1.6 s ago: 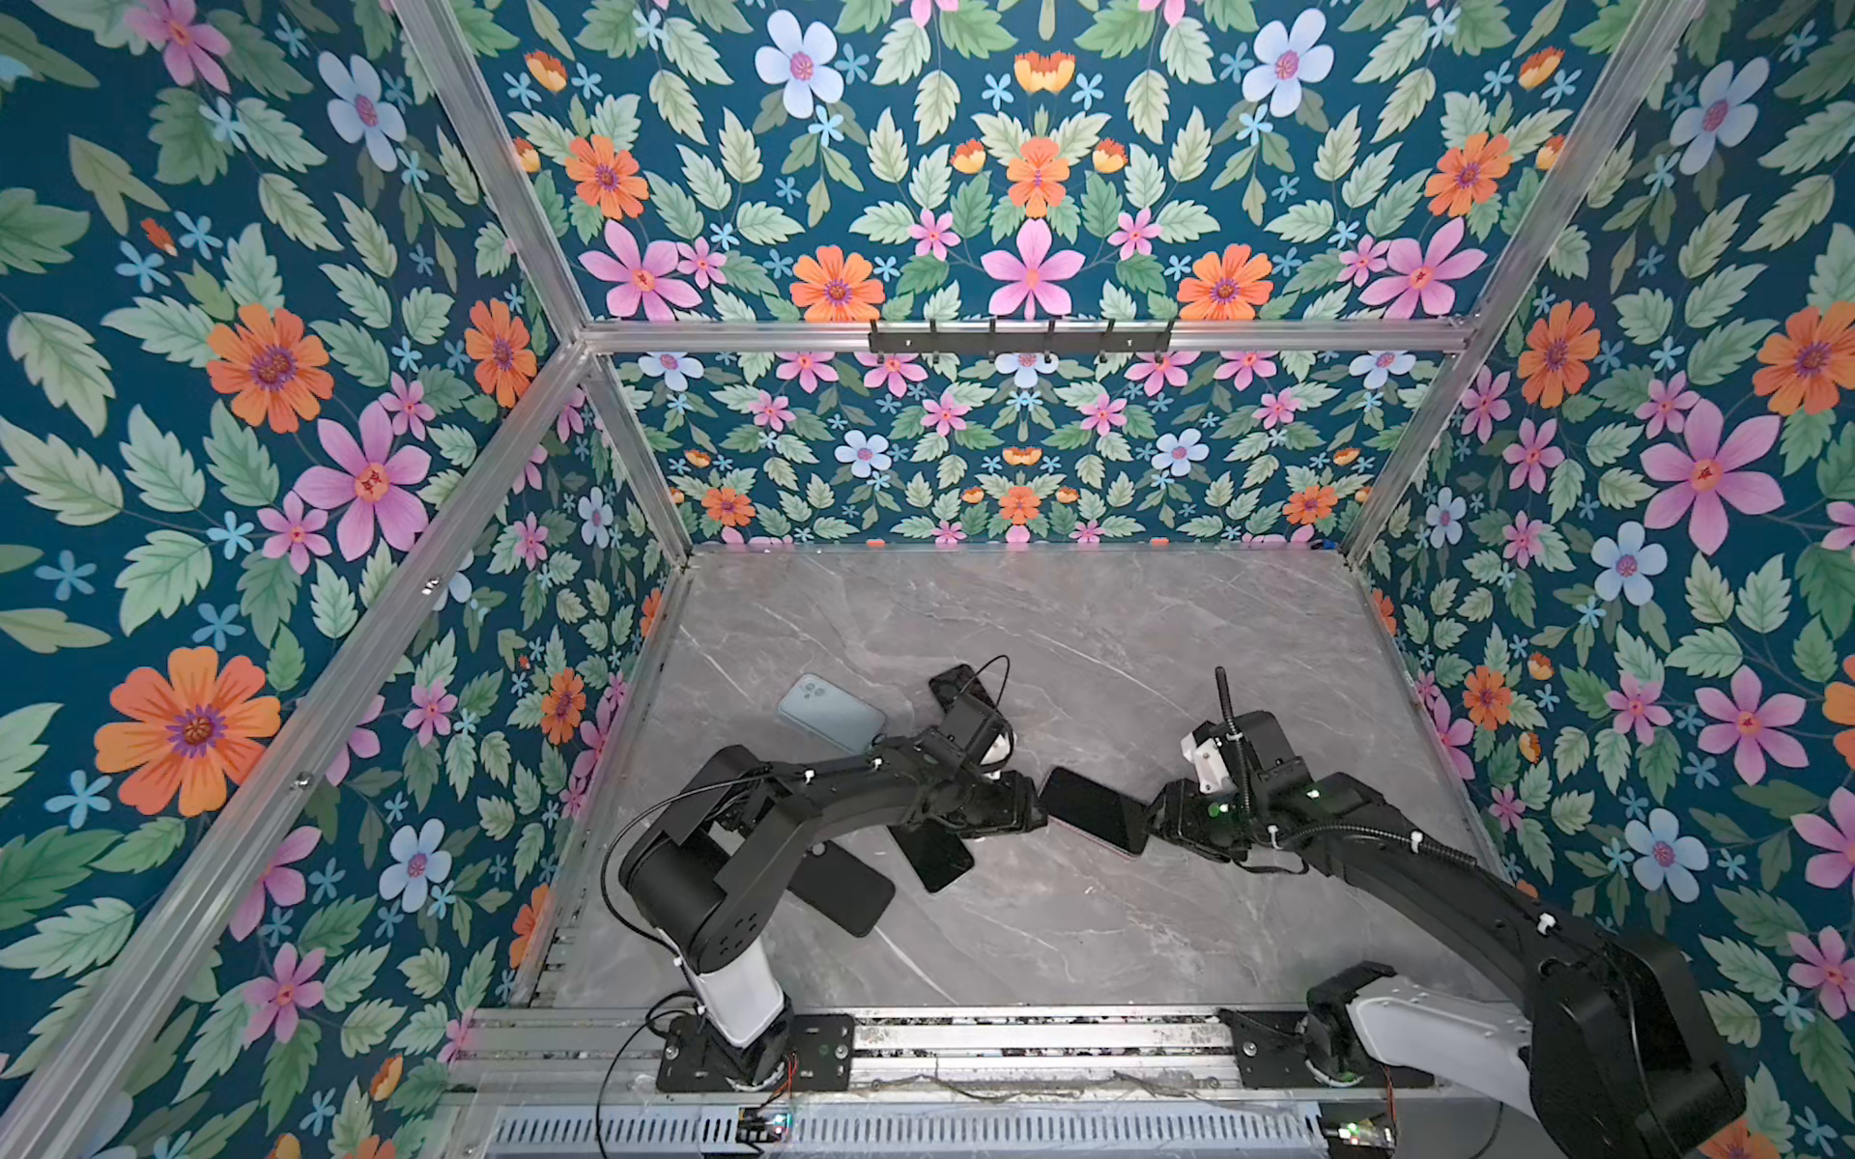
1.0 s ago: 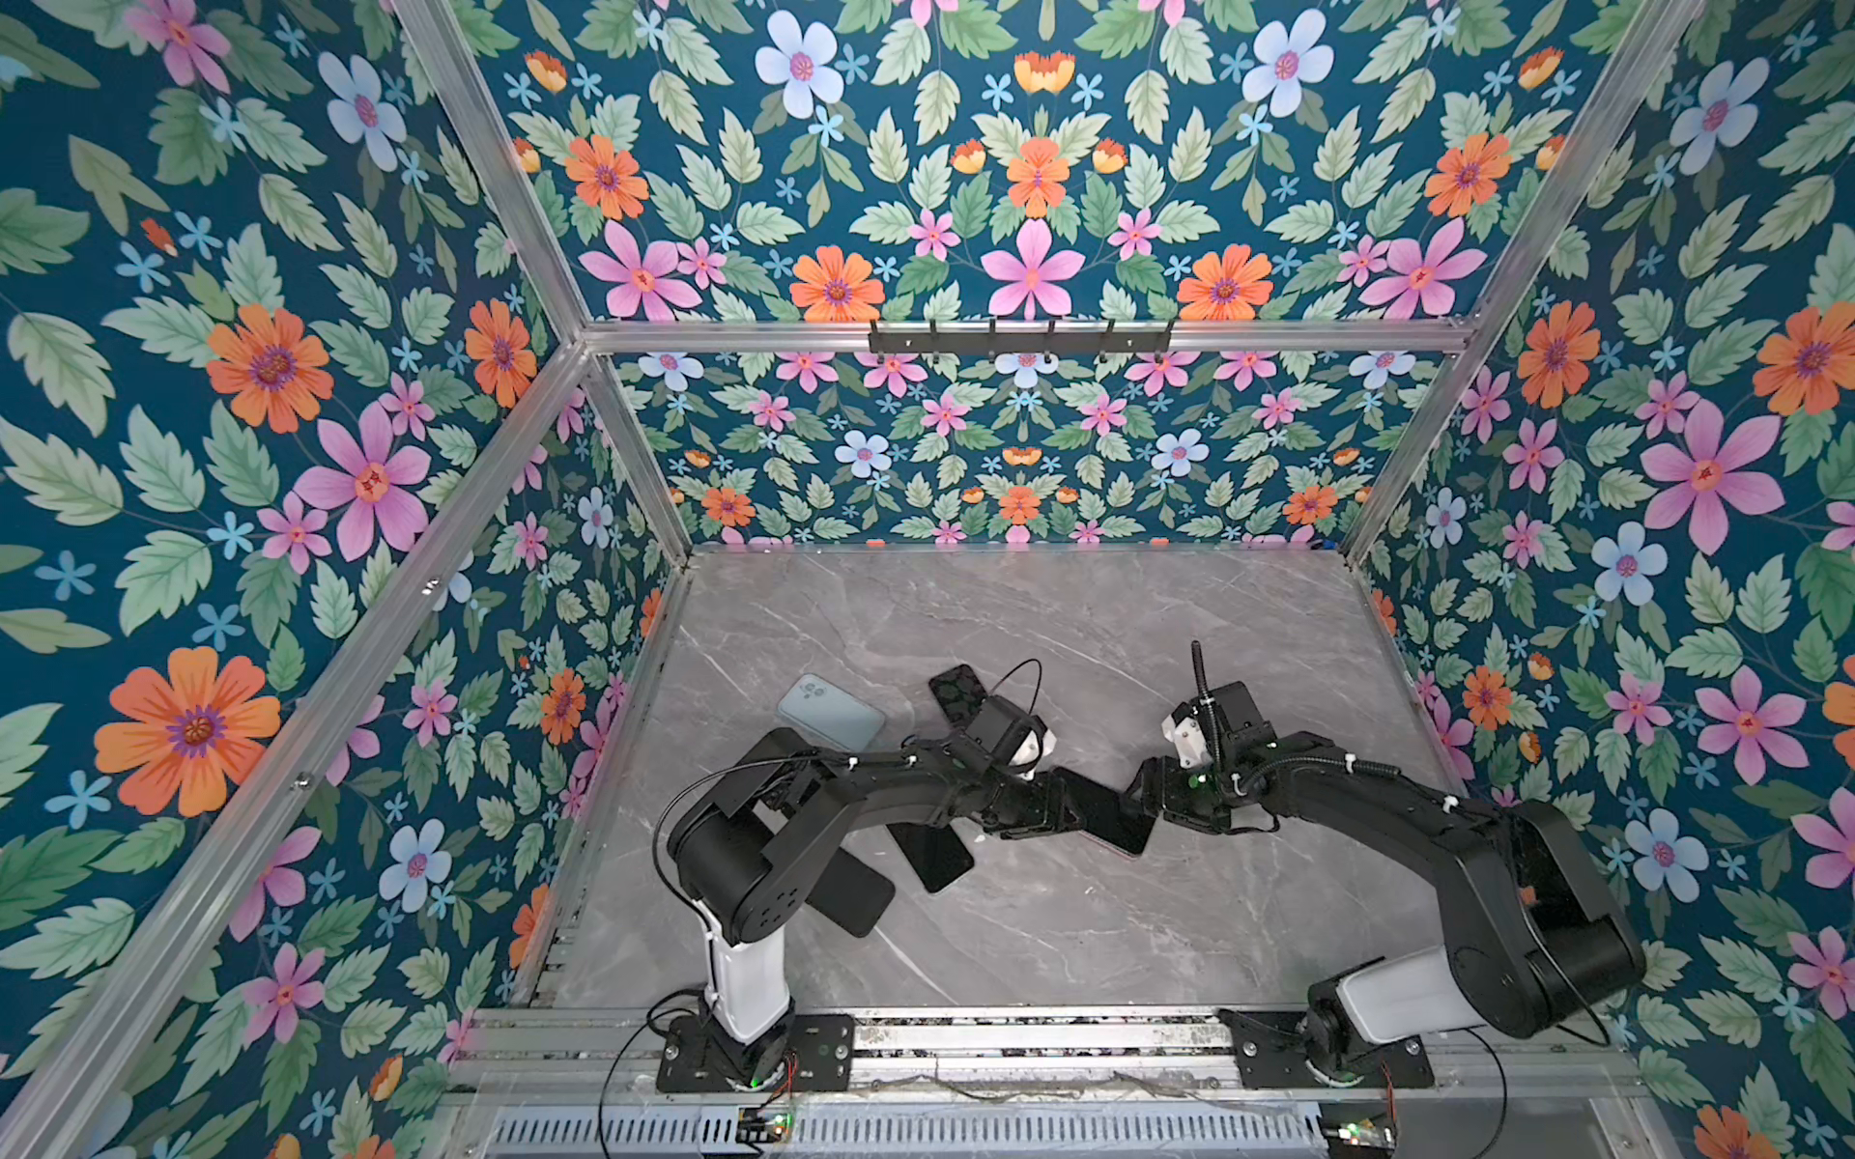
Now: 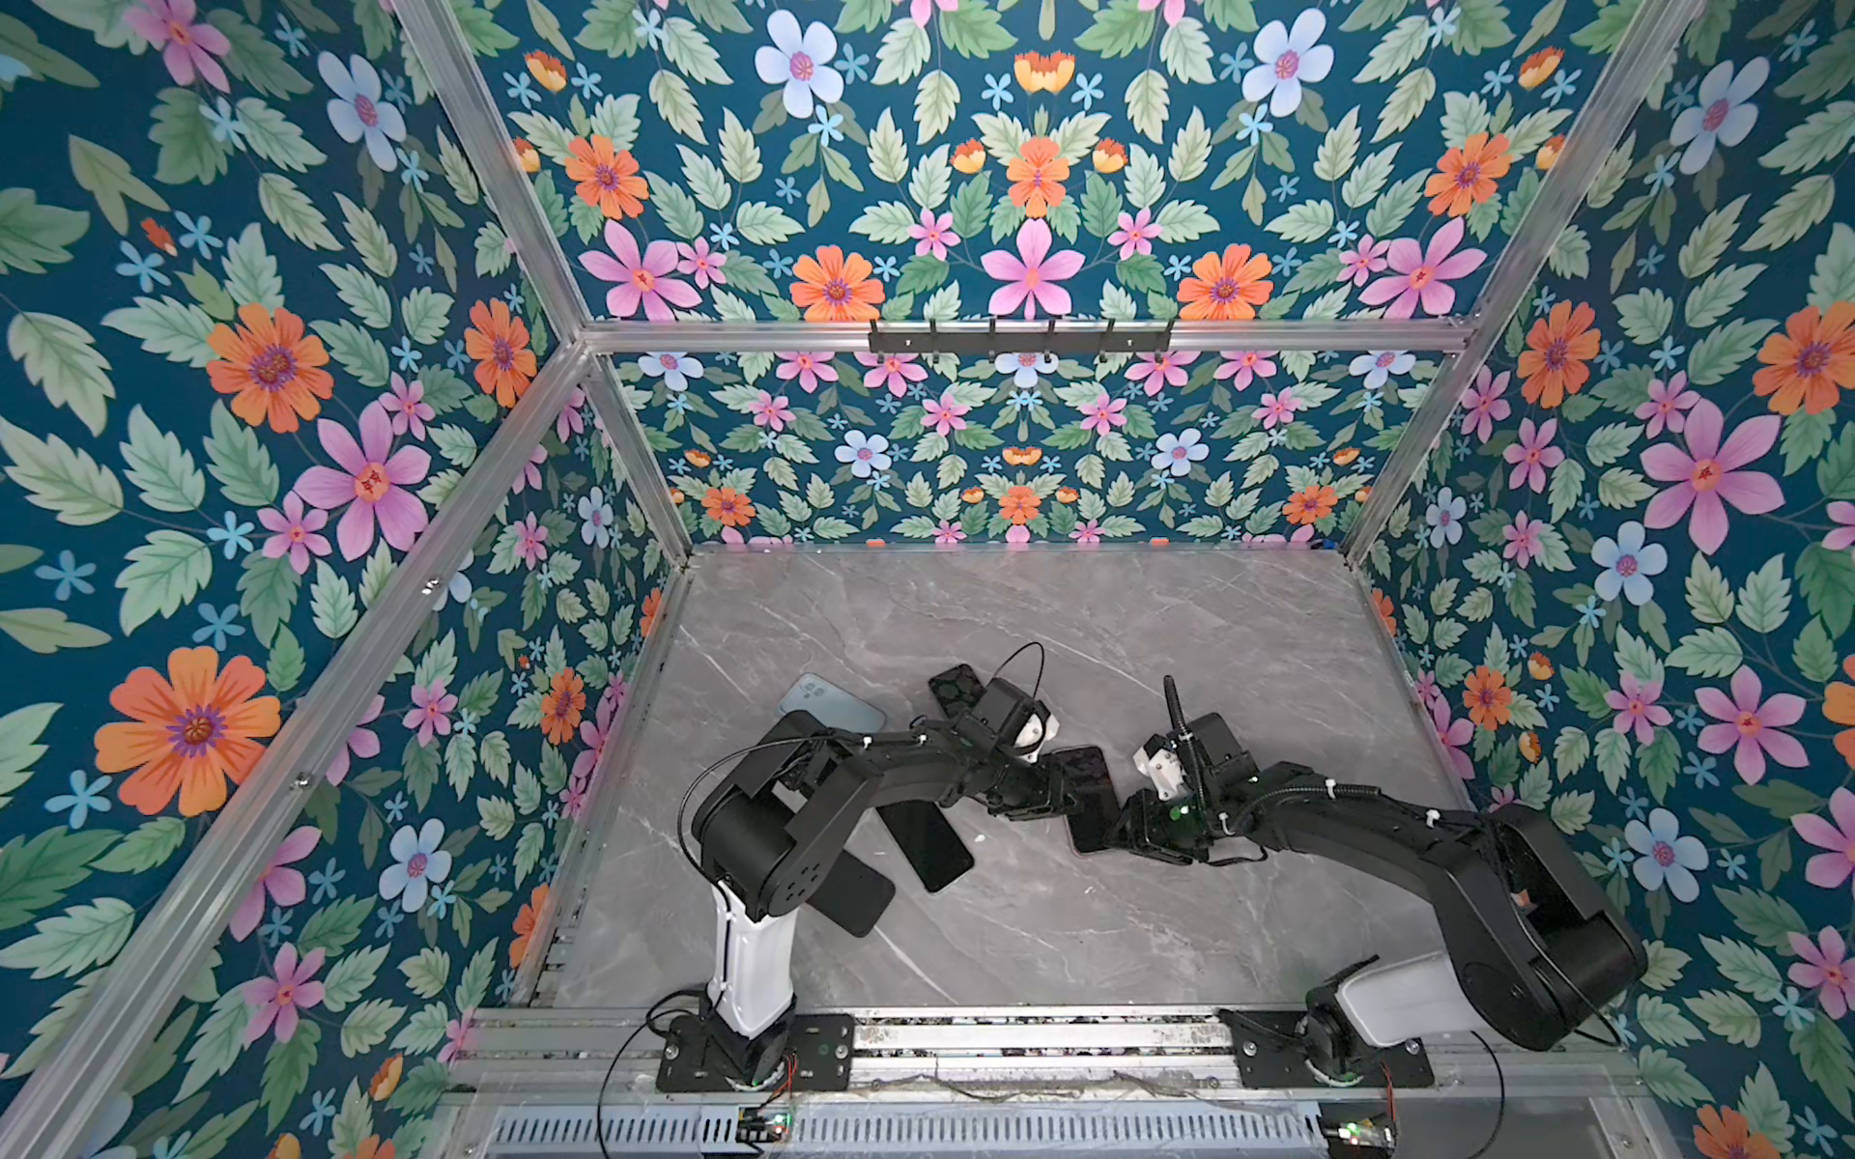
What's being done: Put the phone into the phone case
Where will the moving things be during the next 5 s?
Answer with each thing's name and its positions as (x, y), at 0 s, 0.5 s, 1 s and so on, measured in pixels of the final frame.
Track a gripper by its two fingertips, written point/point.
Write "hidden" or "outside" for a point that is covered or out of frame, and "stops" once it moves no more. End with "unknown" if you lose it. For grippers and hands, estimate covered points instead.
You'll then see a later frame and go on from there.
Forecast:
robot's left gripper: (1060, 811)/(1080, 808) (1048, 823)/(1067, 820) (1049, 839)/(1064, 836) (1061, 830)/(1074, 829) (1067, 835)/(1076, 835) stops

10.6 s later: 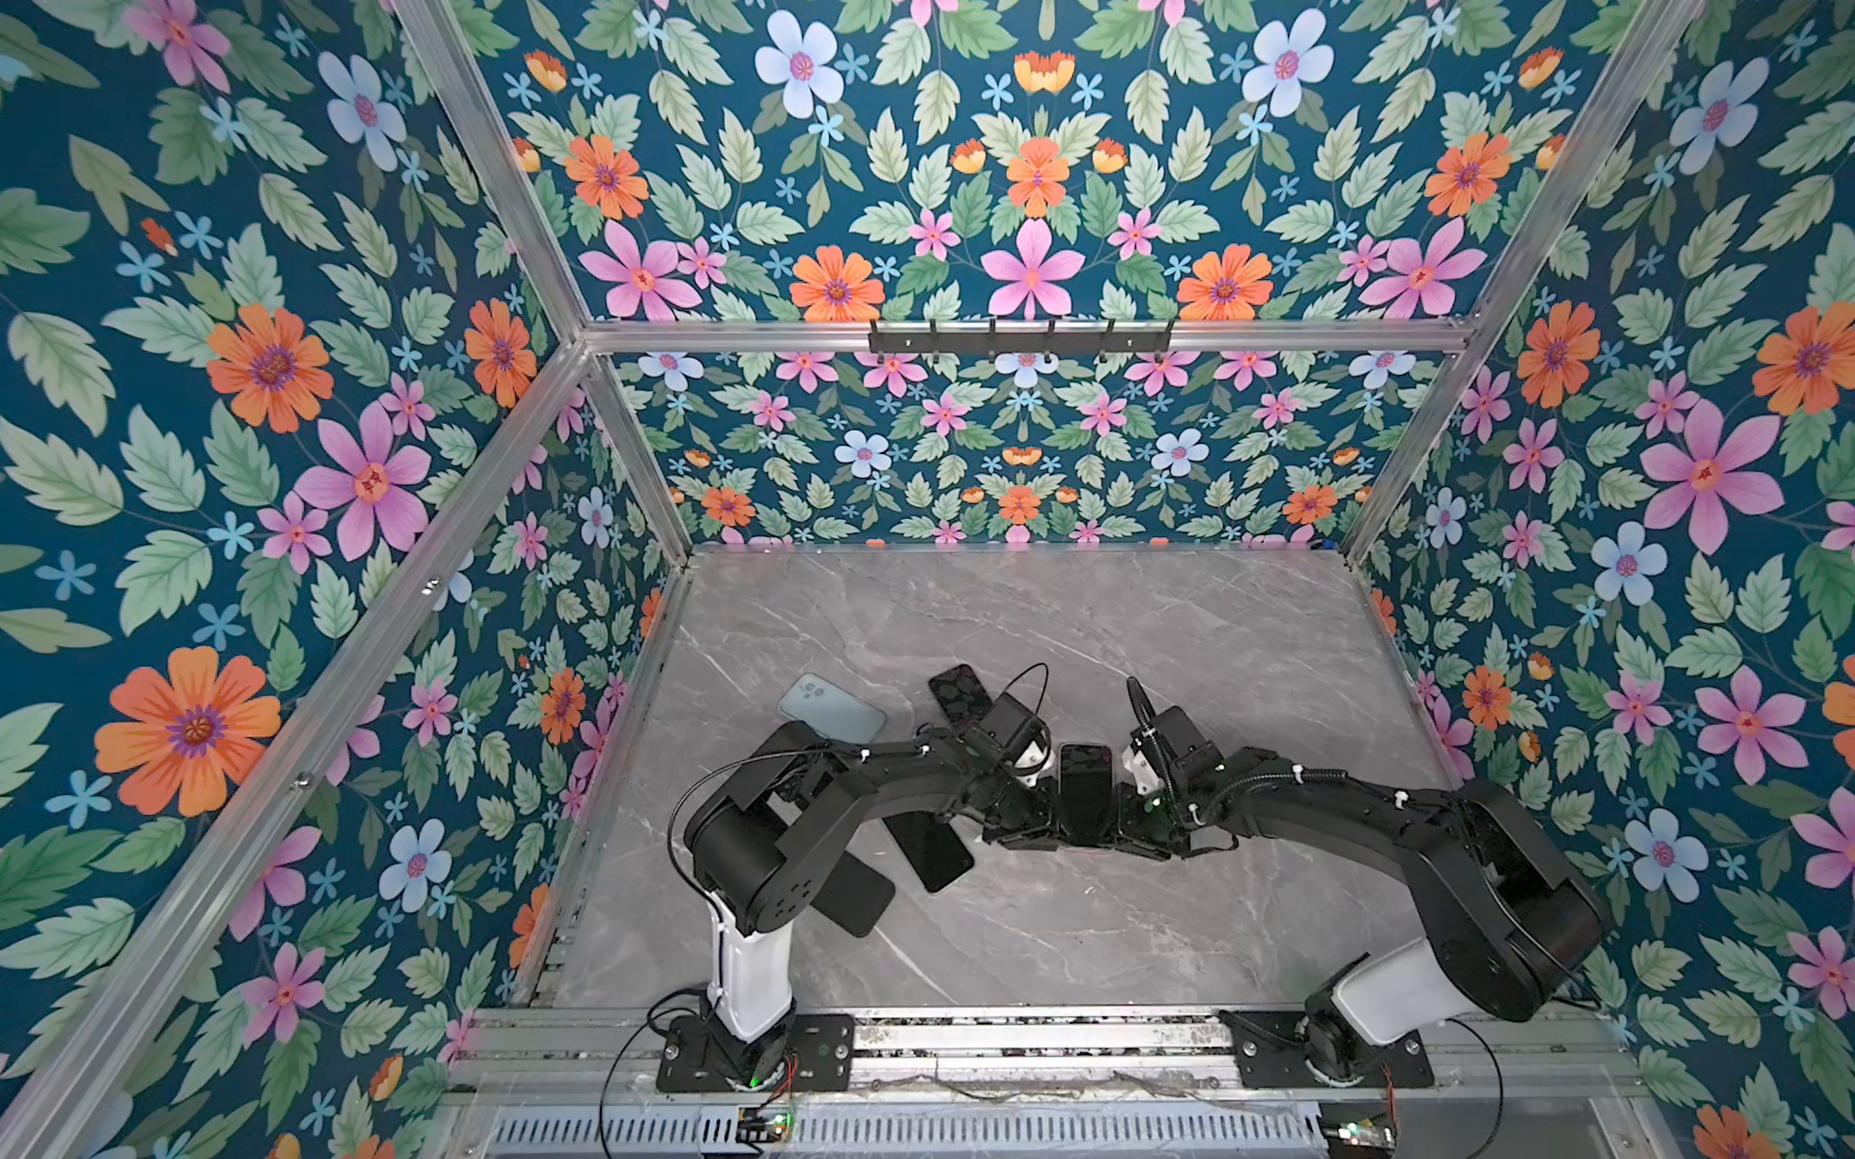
robot's left gripper: (1059, 845)/(1075, 842) (1059, 846)/(1068, 844) (1052, 811)/(1066, 808) (1042, 761)/(1066, 758) (1052, 756)/(1074, 754) (1060, 759)/(1071, 758) (1058, 762)/(1066, 761) (1053, 763)/(1065, 761) (1006, 759)/(1044, 750) (968, 757)/(1020, 748) (965, 763)/(1018, 754)
robot's right gripper: (1095, 841)/(1112, 847) (1102, 844)/(1108, 847) (1098, 824)/(1113, 829) (1105, 783)/(1124, 789) (1100, 767)/(1119, 774) (1100, 761)/(1110, 764) (1104, 758)/(1107, 759) (1102, 757)/(1119, 764) (1088, 786)/(1131, 791) (1060, 788)/(1128, 792) (1059, 794)/(1121, 797)

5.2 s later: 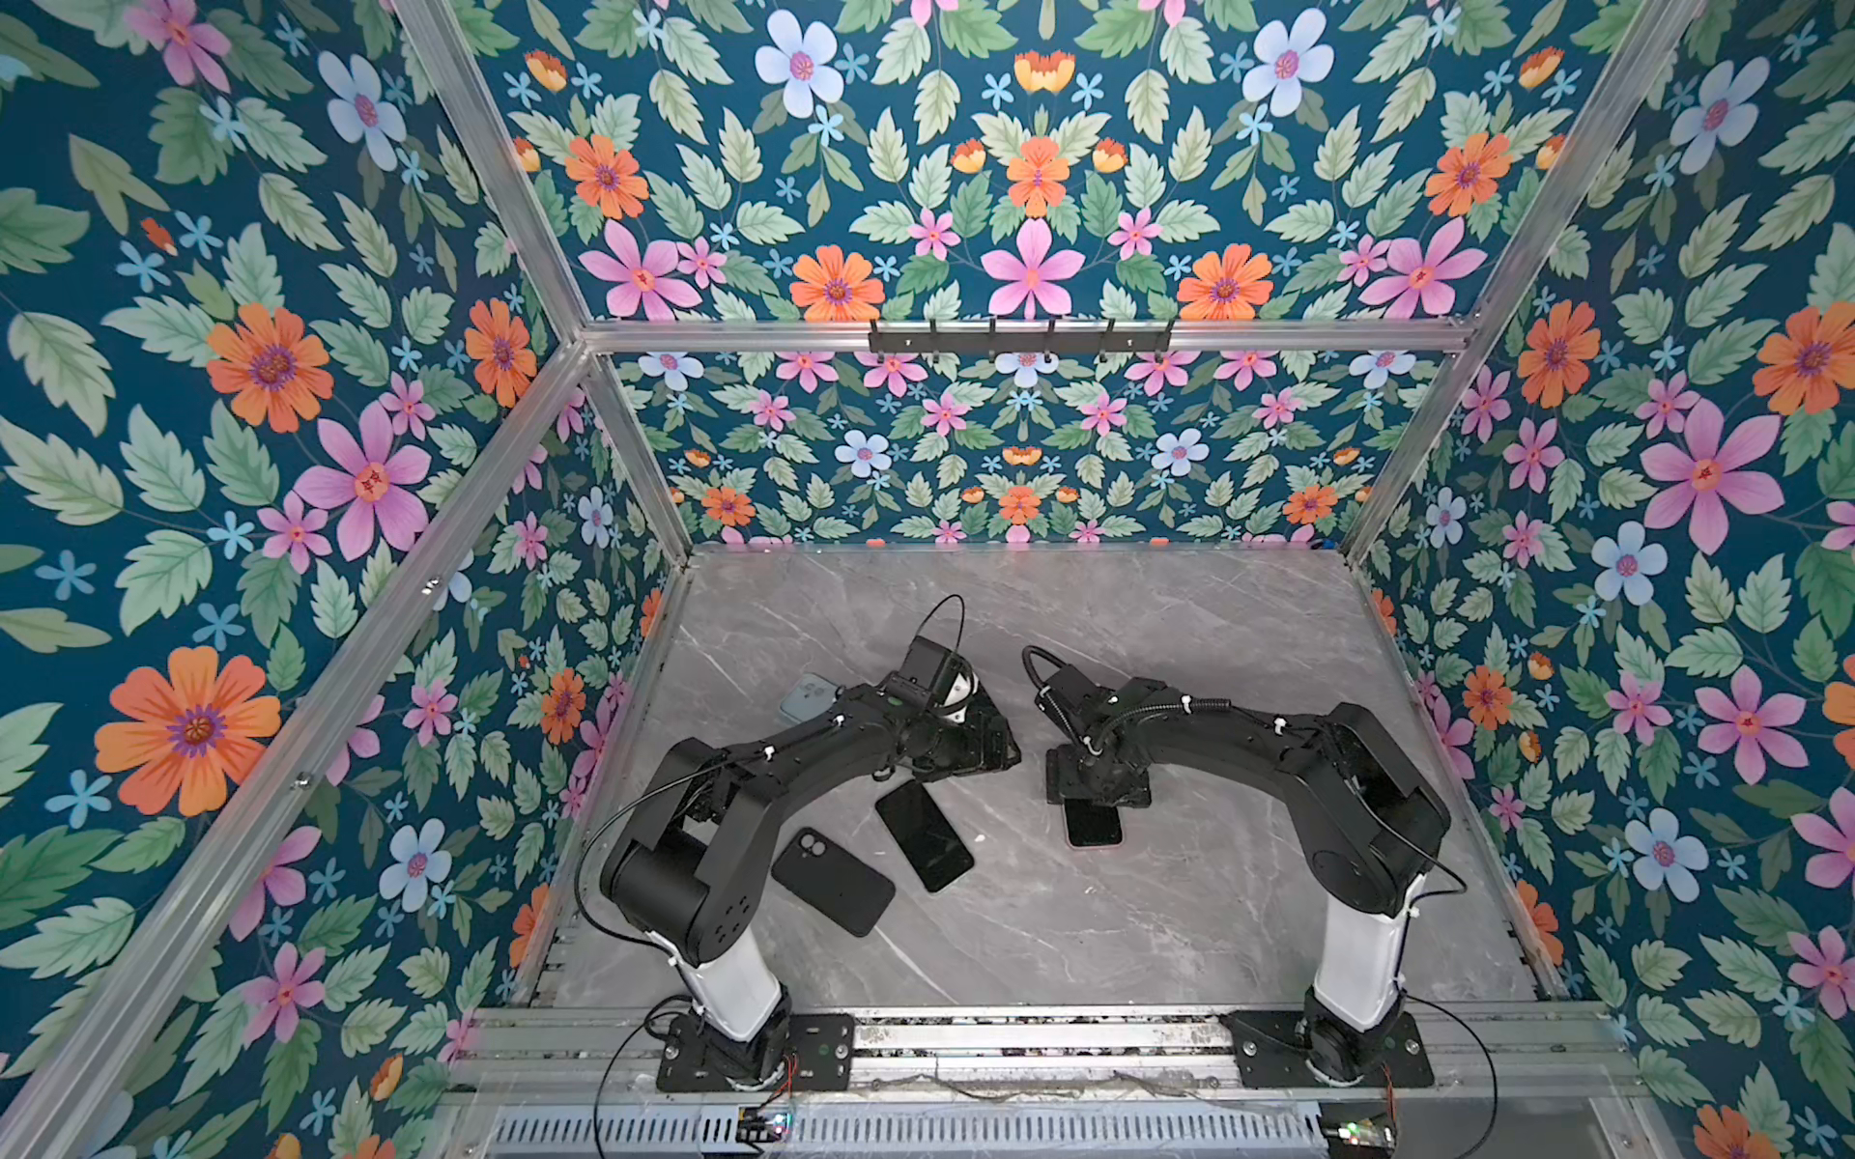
black phone: (1087, 794) (1090, 794) (1119, 749) (1159, 681) (1174, 662) (1180, 664) hidden hidden hidden hidden (1186, 669)
robot's left gripper: (965, 766)/(1018, 757) (966, 768)/(1019, 758) (970, 753)/(1021, 743) (972, 721)/(1020, 709) (963, 711)/(1011, 698) (962, 715)/(1010, 702) (959, 720)/(1007, 706) (941, 732)/(986, 716) (897, 743)/(944, 721) (884, 751)/(931, 727) (884, 754)/(931, 729)
robot's right gripper: (1061, 797)/(1118, 799) (1067, 797)/(1117, 797) (1094, 752)/(1144, 754) (1133, 677)/(1180, 677) (1154, 670)/(1199, 667) (1161, 670)/(1206, 668) (1164, 673)/(1213, 672) (1123, 691)/(1176, 687) (988, 708)/(1036, 691) (961, 728)/(1010, 704) (960, 738)/(1005, 714)

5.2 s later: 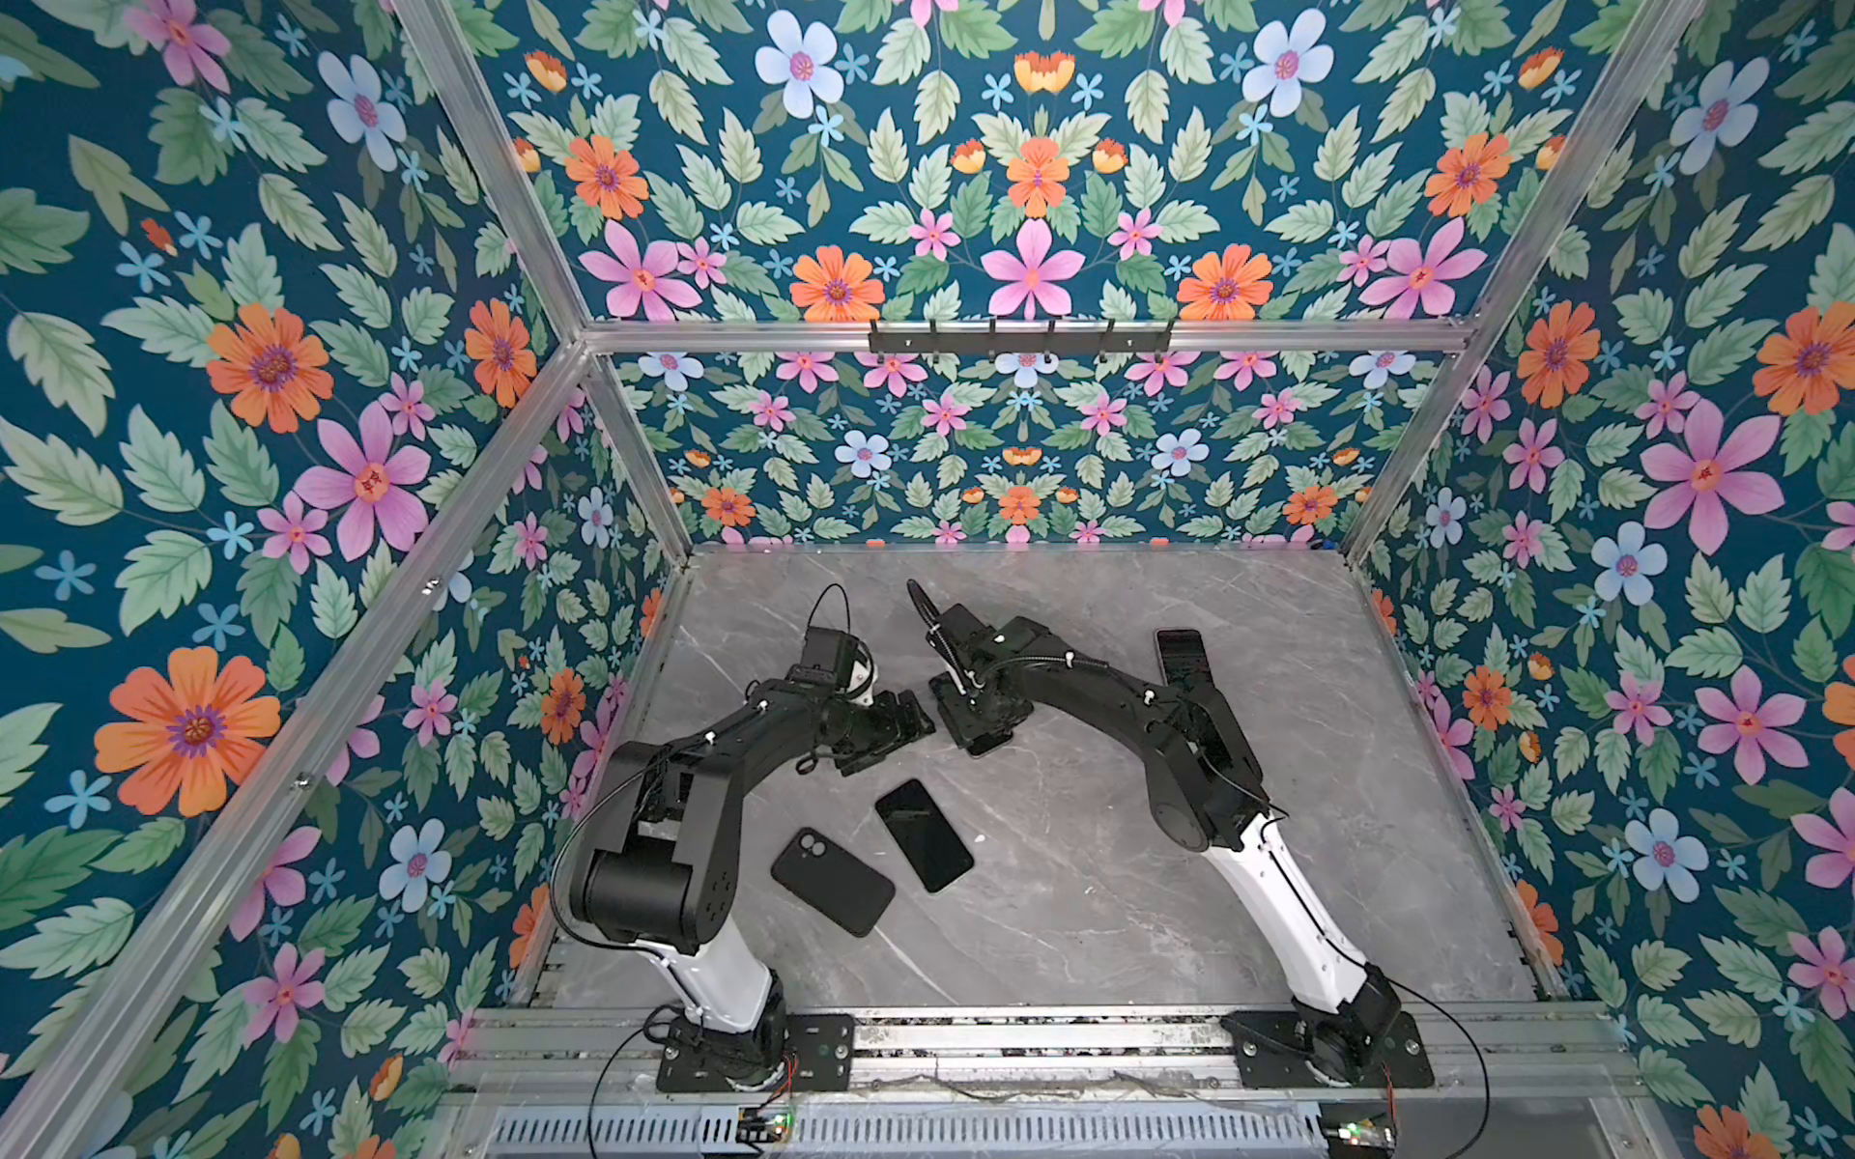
black phone: (971, 710) (995, 734) (994, 739) (992, 739) (991, 742) (989, 738) (988, 728) (986, 709) stops
robot's left gripper: (886, 753)/(932, 728) (909, 737)/(945, 709) (947, 727)/(964, 710) (958, 719)/(965, 712) (965, 719)/(967, 716) (963, 722)/(965, 719) (957, 696)/(958, 693) (951, 686)/(952, 683) (950, 684)/(950, 681) (949, 682)/(949, 679) (925, 682)/(930, 659)
robot's right gripper: (963, 737)/(1003, 717) (989, 765)/(1028, 747) (981, 764)/(1020, 750) (979, 764)/(1017, 750) (978, 771)/(1026, 753) (994, 763)/(1047, 758) (998, 749)/(1026, 778) (1005, 715)/(1011, 733) (1013, 714)/(1016, 728) stops

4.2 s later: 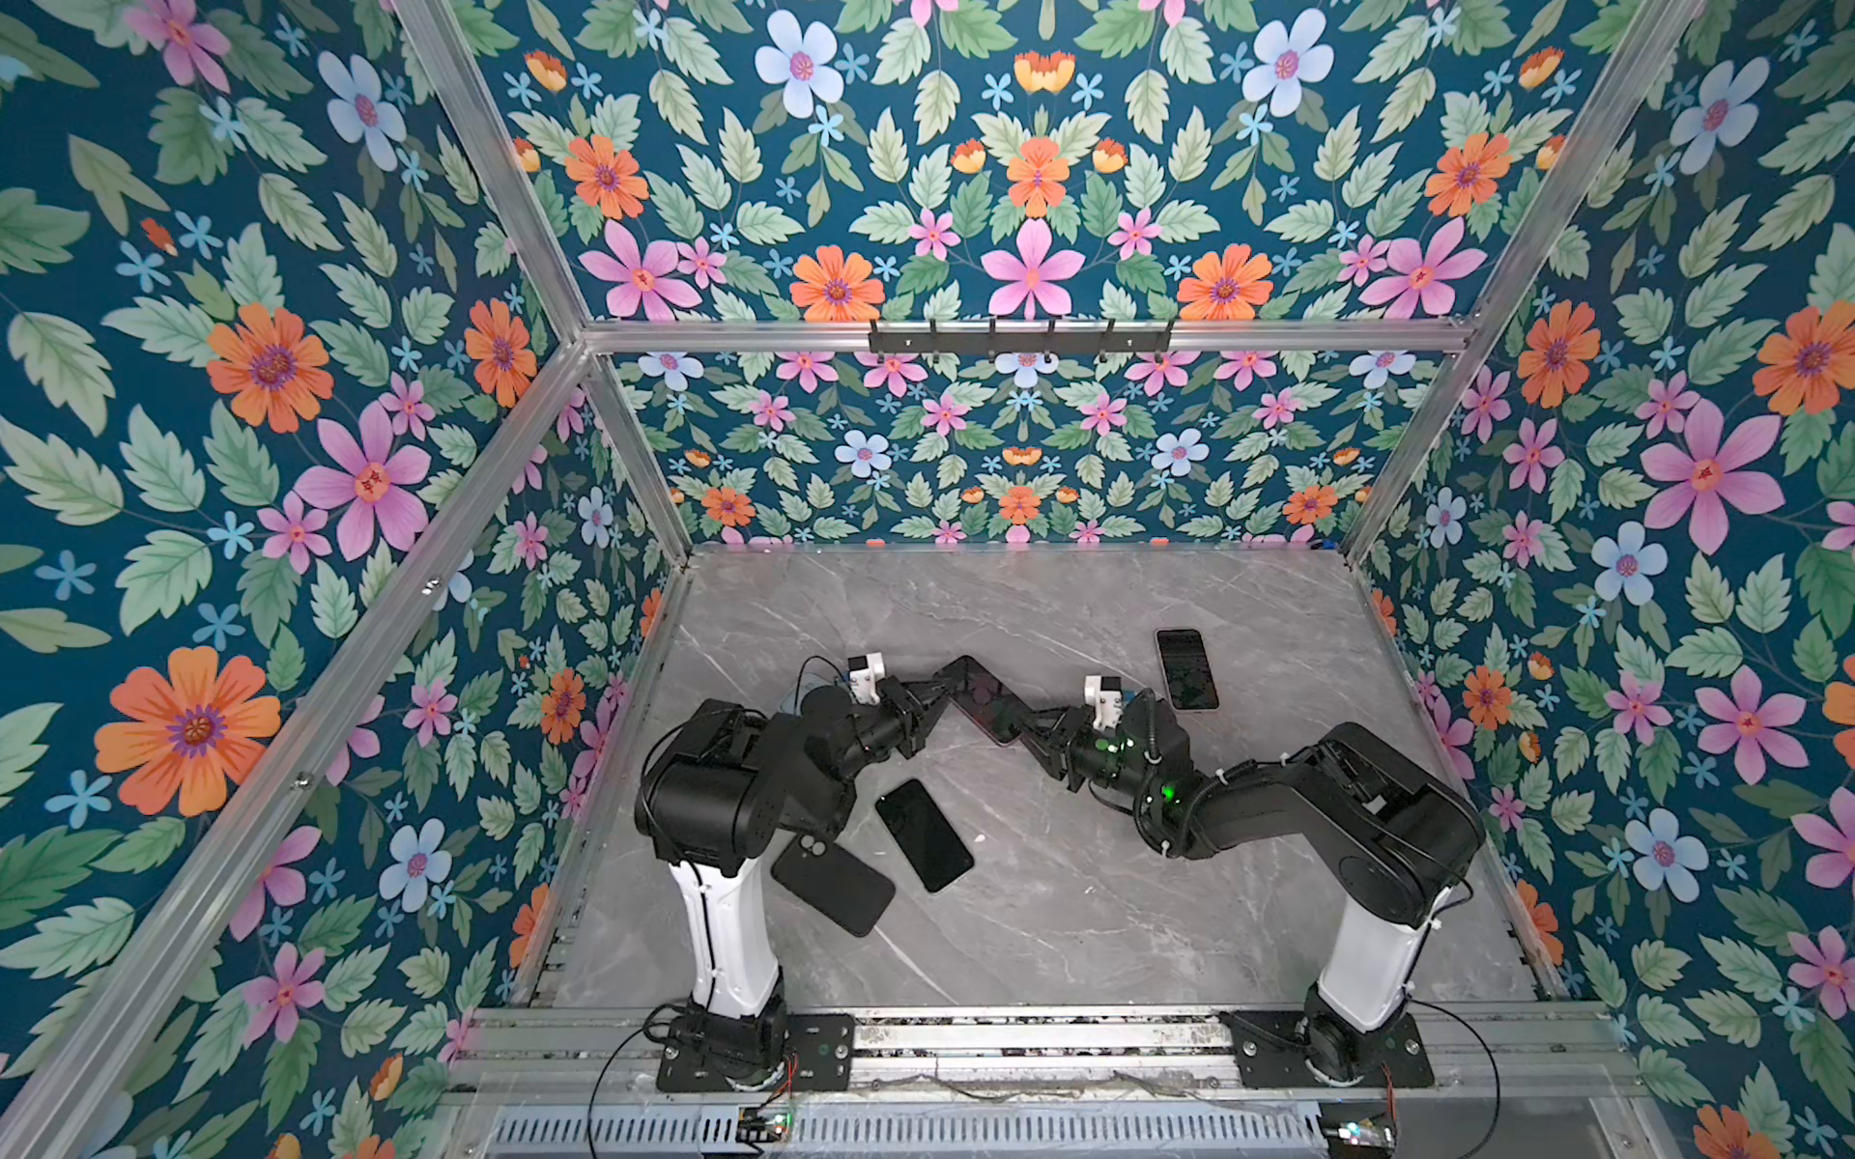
black phone: (985, 698) (985, 695) (983, 701) (956, 716) (962, 713) (966, 719) (974, 719) (1047, 761) (1062, 778) (1046, 767) (1037, 768)
light blue phone case: hidden (832, 713) (832, 713) (832, 713) (832, 713) (848, 714) (881, 693) (981, 717) (1023, 758) stops
robot's left gripper: (949, 683)/(950, 680) (948, 682)/(948, 679) (863, 655)/(880, 630) (771, 709)/(802, 688) (782, 689)/(810, 675) (797, 703)/(810, 697) (832, 701)/(833, 701) (935, 711)/(935, 711) (975, 758)/(978, 758) (960, 744)/(976, 743) (962, 752)/(983, 748)
robot's right gripper: (1014, 716)/(1017, 727) (1014, 716)/(1015, 719) (1014, 715)/(1014, 718) (993, 720)/(994, 722) (997, 719)/(998, 721) (1001, 724)/(1003, 726) (1010, 722)/(1011, 723) (1094, 767)/(1095, 768) (1107, 783)/(1109, 785) (1082, 759)/(1084, 761) (1076, 769)/(1077, 771)

